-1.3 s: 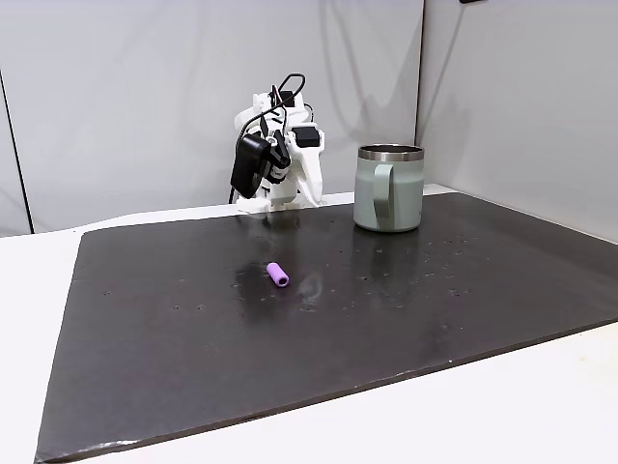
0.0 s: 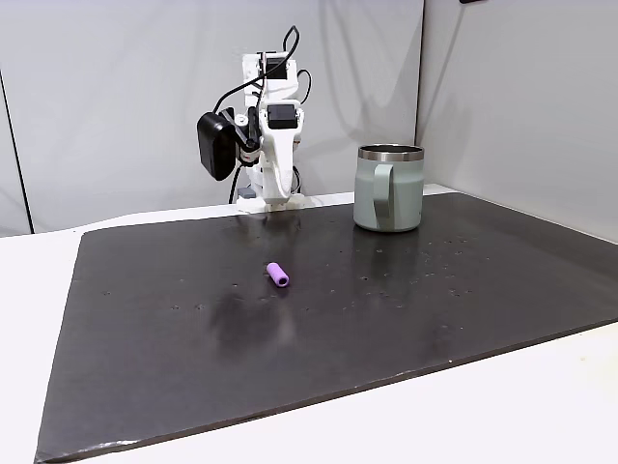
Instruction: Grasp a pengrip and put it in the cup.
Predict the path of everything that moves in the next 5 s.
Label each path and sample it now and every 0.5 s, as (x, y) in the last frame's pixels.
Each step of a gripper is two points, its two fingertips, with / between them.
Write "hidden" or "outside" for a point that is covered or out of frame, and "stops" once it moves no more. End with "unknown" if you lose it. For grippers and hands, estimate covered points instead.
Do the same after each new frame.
purple pen grip: (277, 275) (277, 275) (277, 275) (277, 275) (278, 270) (283, 248) (288, 225) (317, 181) (363, 122) (391, 111) hidden
white robot gripper: (285, 197)/(288, 195) (277, 229)/(279, 229) (261, 239)/(271, 238) (255, 247)/(279, 244) (270, 262)/(304, 259) (276, 246)/(301, 242) (281, 230)/(297, 225) (311, 187)/(322, 180) (358, 127)/(366, 117) (386, 116)/(394, 105) (392, 114)/(413, 98)

